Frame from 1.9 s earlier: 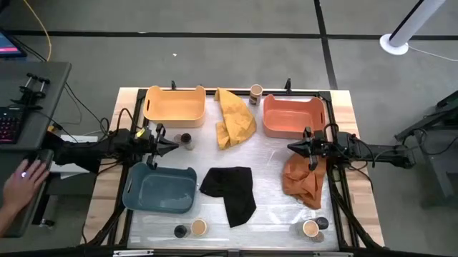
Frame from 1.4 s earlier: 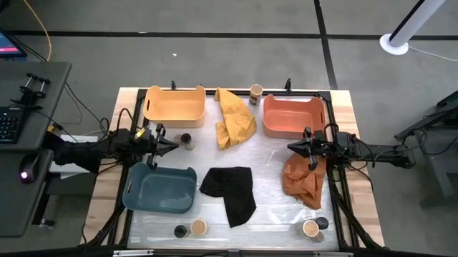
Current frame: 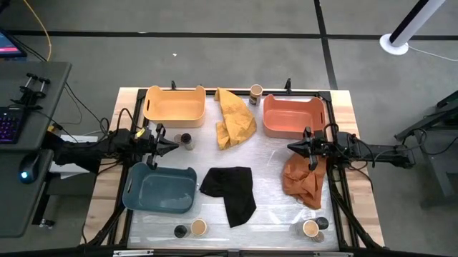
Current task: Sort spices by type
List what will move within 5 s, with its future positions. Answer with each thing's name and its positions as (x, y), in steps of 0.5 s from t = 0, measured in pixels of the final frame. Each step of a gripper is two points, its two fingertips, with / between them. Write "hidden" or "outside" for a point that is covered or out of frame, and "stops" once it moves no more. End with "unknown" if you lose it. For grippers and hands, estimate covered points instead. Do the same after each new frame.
robot's right gripper: (287, 147)/(287, 147) (287, 147)/(287, 147) (303, 120)/(303, 120) (291, 149)/(291, 143) (296, 202)/(301, 192) (286, 216)/(291, 204) (308, 227)/(312, 207) (314, 243)/(315, 221) (309, 237)/(312, 216) stops

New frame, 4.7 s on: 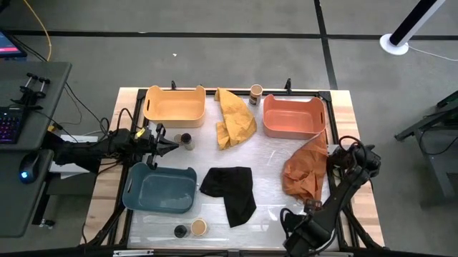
tan-lidded spice jar with brown contents: hidden hidden hidden hidden (296, 104) (307, 112) stops
robot's right gripper: (309, 237)/(313, 218) (309, 235)/(313, 220) (282, 211)/(288, 196) (261, 121)/(272, 111) (288, 107)/(301, 102) (306, 115)/(318, 113) (300, 113)/(312, 112) (299, 113)/(311, 113) (299, 113)/(312, 113) (299, 113)/(314, 112) (299, 112)/(314, 110)

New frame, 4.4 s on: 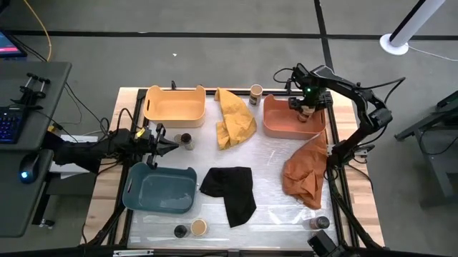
tan-lidded spice jar with label: (255, 95) (255, 95) (255, 95) (255, 95) (255, 95) (255, 95) (255, 95) (266, 95) (277, 94) (288, 94) (286, 104)
robot's right gripper: (300, 113)/(314, 112) (299, 114)/(314, 112) (293, 81)/(309, 83) (249, 73)/(262, 75) (247, 83)/(261, 79) (249, 90)/(263, 86) (251, 95)/(264, 91) (250, 95)/(262, 91) (253, 86)/(264, 82) (281, 93)/(293, 86) (281, 104)/(294, 101)

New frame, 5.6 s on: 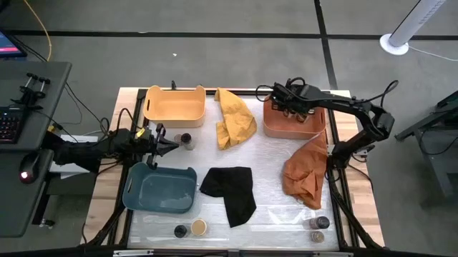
robot's right gripper: (285, 105)/(297, 107) (285, 105)/(299, 107) (281, 106)/(296, 105) (290, 117)/(291, 117) (291, 126)/(291, 126) (294, 119)/(294, 119) (293, 117)/(293, 117) (253, 116)/(253, 116) (217, 149)/(220, 143) (205, 196)/(202, 178) (207, 235)/(198, 216)

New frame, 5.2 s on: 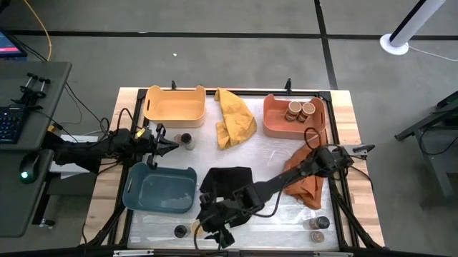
robot's right gripper: (205, 238)/(197, 220) (201, 236)/(195, 218) (201, 236)/(195, 218) (201, 238)/(195, 220) (199, 235)/(194, 220) (203, 225)/(199, 209) (225, 195)/(222, 180) (252, 129)/(258, 115) (299, 111)/(313, 108) (300, 114)/(312, 115) (296, 115)/(309, 116)

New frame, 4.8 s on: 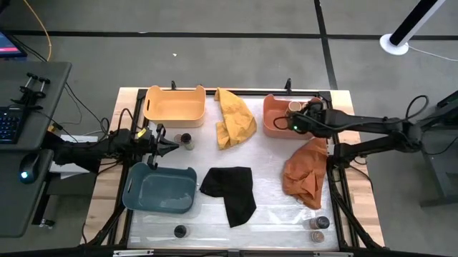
robot's left gripper: (179, 146)/(179, 146) (179, 146)/(179, 146) (179, 146)/(179, 146) (179, 146)/(179, 146) (179, 146)/(179, 146) (179, 146)/(179, 146) (179, 146)/(179, 146) (177, 143)/(177, 143) (165, 123)/(165, 123) (174, 135)/(178, 142) (186, 136)/(190, 149)
robot's right gripper: (299, 114)/(312, 115) (293, 117)/(307, 118) (293, 118)/(306, 119) (295, 117)/(308, 118) (295, 117)/(309, 118) (294, 118)/(309, 117) (282, 103)/(297, 103) (258, 115)/(270, 111) (256, 132)/(267, 126) (262, 130)/(275, 122) (264, 129)/(276, 120)

